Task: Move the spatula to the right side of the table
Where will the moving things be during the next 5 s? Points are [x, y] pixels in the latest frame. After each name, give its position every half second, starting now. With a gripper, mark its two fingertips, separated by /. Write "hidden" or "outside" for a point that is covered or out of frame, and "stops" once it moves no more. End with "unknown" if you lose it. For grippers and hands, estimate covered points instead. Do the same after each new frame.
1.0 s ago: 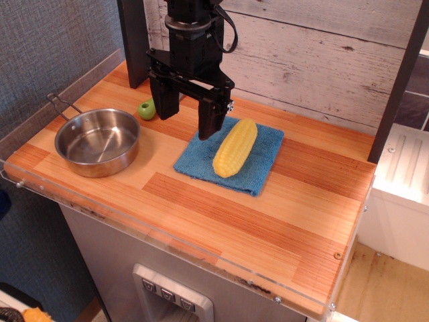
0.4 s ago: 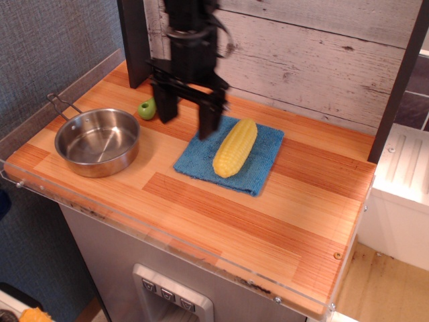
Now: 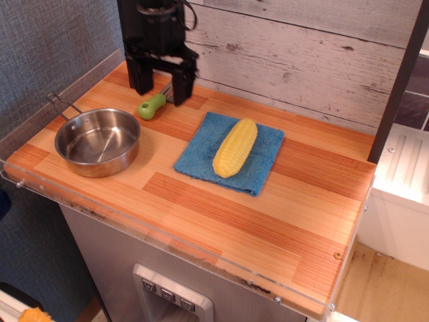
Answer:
green-handled spatula: [160, 99] [162, 99] [164, 99] [166, 101] [196, 89] [283, 141] [353, 178] [311, 197] stops
black robot gripper: [143, 93]/[180, 103] [142, 104]/[176, 115] [147, 111]/[172, 120] [152, 114]/[170, 120] [182, 101]/[203, 107] [266, 155]/[289, 166] [334, 197]/[363, 206] [292, 215]/[322, 225] [284, 217]/[328, 231] [263, 162]/[317, 186] [197, 129]/[248, 148]

